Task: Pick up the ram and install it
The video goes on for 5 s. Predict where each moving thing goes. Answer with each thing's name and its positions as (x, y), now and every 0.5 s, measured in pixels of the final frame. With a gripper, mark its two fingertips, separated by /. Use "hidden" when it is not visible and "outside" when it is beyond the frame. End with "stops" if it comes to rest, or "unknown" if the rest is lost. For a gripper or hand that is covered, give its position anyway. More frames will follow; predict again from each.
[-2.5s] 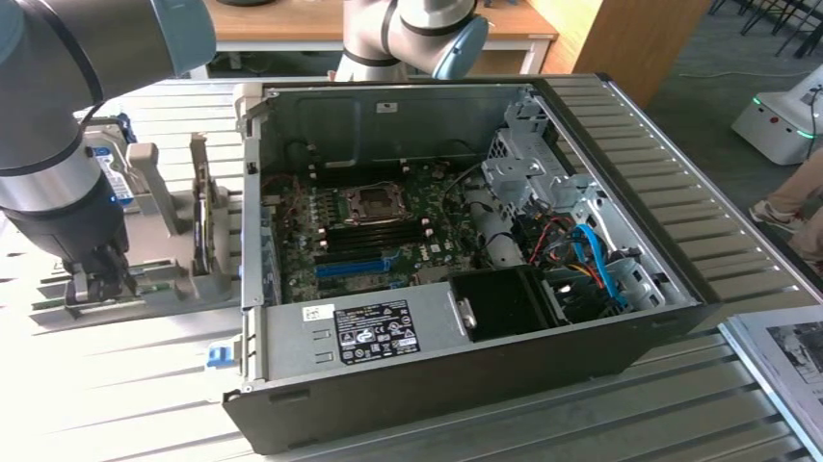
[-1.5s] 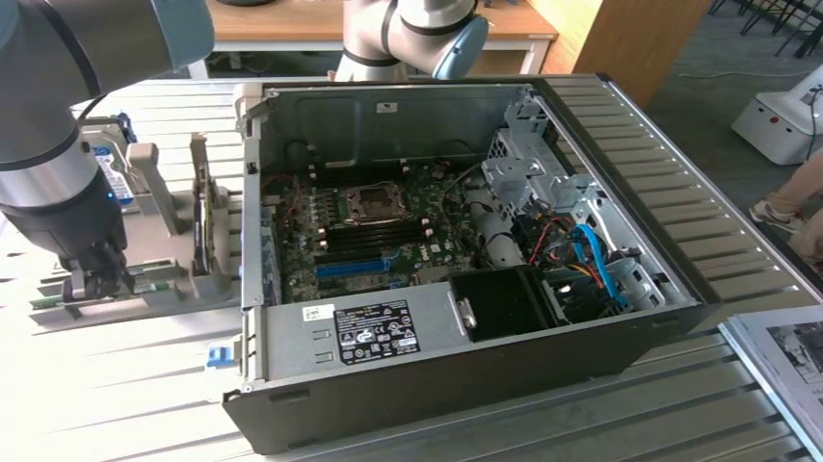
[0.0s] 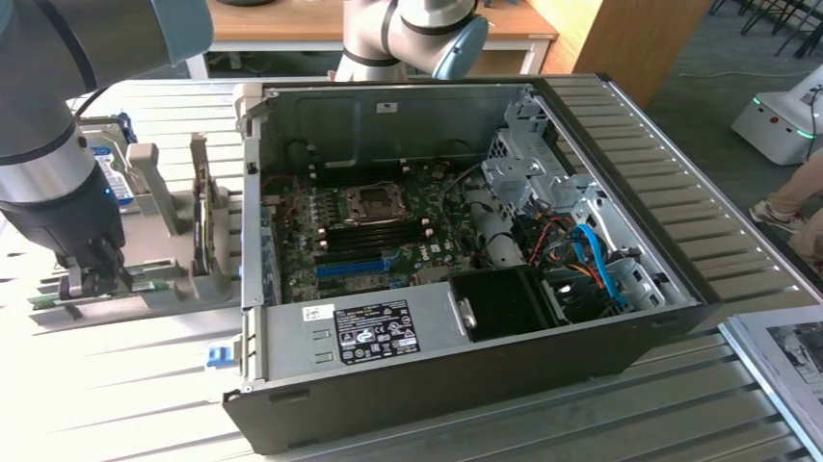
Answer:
green RAM stick: (98, 294) (96, 292) (93, 289) (91, 284) (87, 279) (82, 273) (74, 263) (67, 253) (63, 248) (60, 244) (57, 239)
robot gripper: (98, 295)/(99, 291) (96, 292)/(97, 289) (93, 289)/(94, 285) (89, 284)/(90, 280) (85, 279)/(86, 275) (79, 272)/(80, 268) (70, 262)/(72, 258) (62, 252)/(63, 248) (57, 246)/(59, 242) (53, 241)/(54, 237) (49, 236)/(50, 232)

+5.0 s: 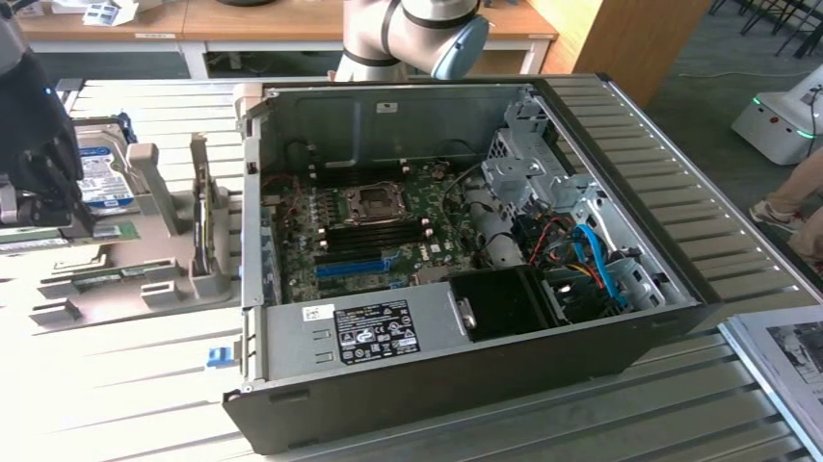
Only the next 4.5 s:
green RAM stick: (57, 239) (53, 234) (49, 229) (44, 223) (40, 218) (37, 212) (35, 207) (32, 201) (30, 196) (27, 193)
robot gripper: (49, 236)/(50, 232) (45, 232)/(46, 228) (41, 226)/(42, 223) (36, 221)/(38, 217) (32, 215)/(34, 211) (29, 210)/(30, 206) (26, 204)/(28, 200) (24, 198)/(25, 195) (21, 194)/(22, 190) (18, 190)/(19, 186)

